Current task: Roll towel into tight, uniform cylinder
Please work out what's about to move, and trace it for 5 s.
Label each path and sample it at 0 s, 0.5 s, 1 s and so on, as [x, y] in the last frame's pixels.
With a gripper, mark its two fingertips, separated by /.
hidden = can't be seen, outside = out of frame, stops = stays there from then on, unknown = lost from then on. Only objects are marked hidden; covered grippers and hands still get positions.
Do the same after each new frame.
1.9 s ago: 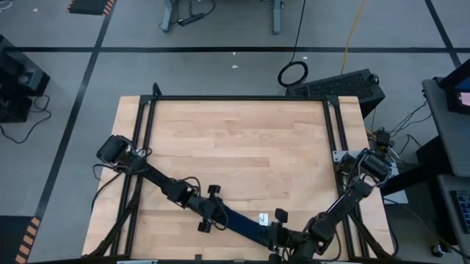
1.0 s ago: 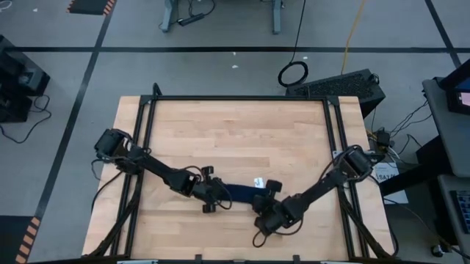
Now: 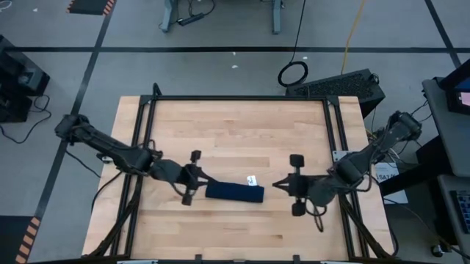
robot's left gripper: [216, 181]/[215, 184] [208, 171]/[208, 173] [205, 167]/[205, 169] [198, 166]/[198, 168] [193, 165]/[193, 167] [190, 164]/[189, 165] [187, 158]/[187, 158] [186, 155]/[186, 155] stops
robot's right gripper: [271, 185]/[271, 185] [282, 183]/[282, 183] [289, 178]/[289, 178] [292, 176]/[292, 176] [298, 174]/[298, 174] [298, 169]/[298, 169] [297, 169]/[297, 169] [296, 165]/[296, 165] [296, 162]/[296, 162] stops

